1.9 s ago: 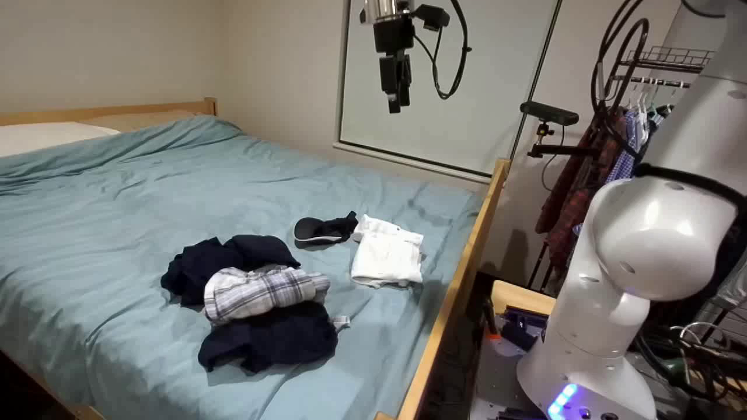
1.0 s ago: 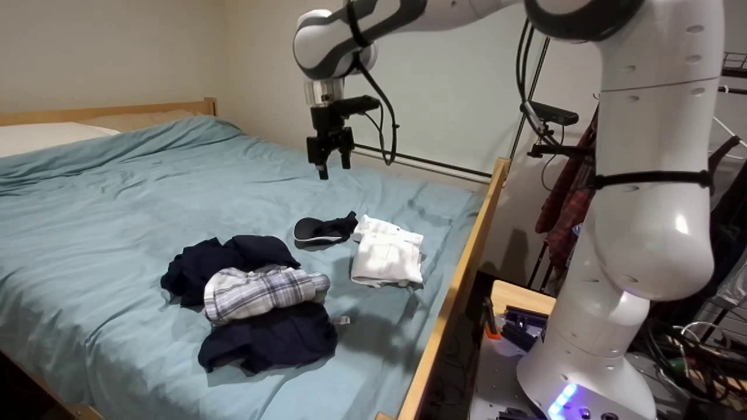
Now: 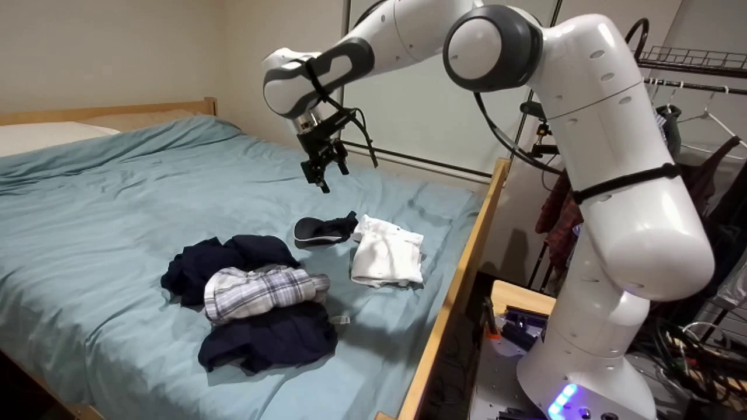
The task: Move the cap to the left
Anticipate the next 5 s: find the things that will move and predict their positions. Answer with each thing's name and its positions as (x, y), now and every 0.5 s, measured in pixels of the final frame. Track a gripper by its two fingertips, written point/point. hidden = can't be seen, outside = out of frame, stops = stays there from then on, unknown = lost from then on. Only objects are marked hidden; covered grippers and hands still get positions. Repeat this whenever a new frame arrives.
gripper: (346, 175)/(328, 191) (319, 210)/(304, 228) (329, 233)/(316, 252) (334, 234)/(321, 253) (331, 234)/(324, 245) (326, 238)/(325, 240) (324, 237)/(322, 241) (312, 230)/(303, 243) (307, 196)/(292, 214) (299, 204)/(286, 221) (294, 207)/(283, 225)

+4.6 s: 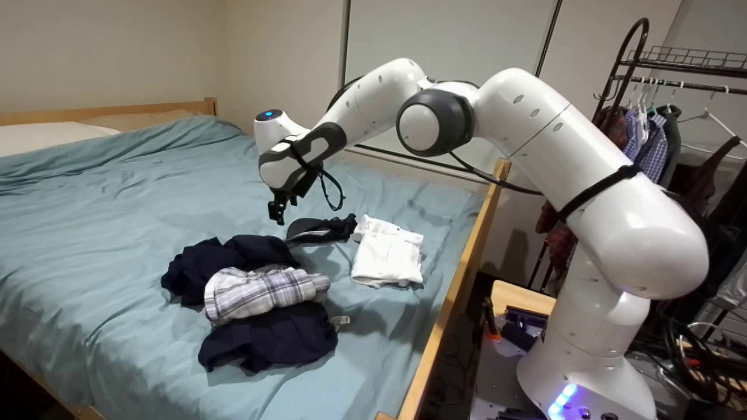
black cap with white trim: (321, 230) (321, 230) (321, 230) (321, 230) (321, 232) (318, 226) (283, 194) (253, 173) (235, 191) (221, 215) (243, 216)
gripper: (295, 205)/(282, 223) (295, 210)/(284, 228) (300, 233)/(292, 253) (306, 230)/(300, 245) (302, 239)/(300, 244) (293, 231)/(292, 232) (270, 173)/(269, 173) (230, 144)/(229, 144) (214, 157)/(212, 157) (213, 190)/(211, 189) (251, 188)/(249, 187)

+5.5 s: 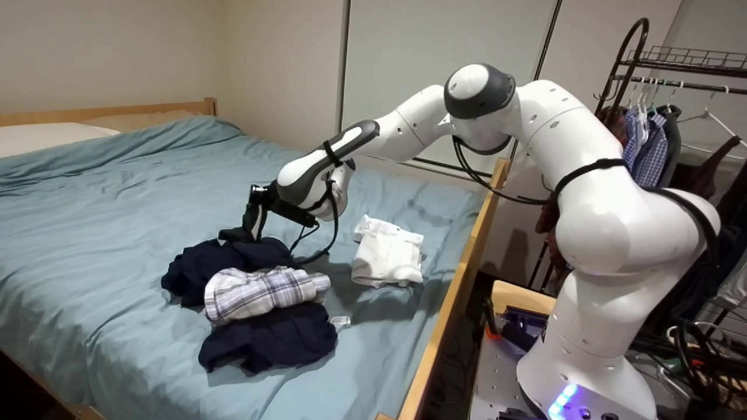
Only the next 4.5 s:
black cap with white trim: (245, 222) (253, 228) (262, 234) stops
gripper: (249, 208)/(247, 207) (277, 227)/(264, 221) (273, 202)/(251, 187) (275, 184)/(254, 166) (283, 201)/(260, 186) (324, 194)/(300, 185) (348, 176)/(321, 168) (343, 181)/(315, 175) (350, 176)/(321, 171) (365, 166)/(337, 163)

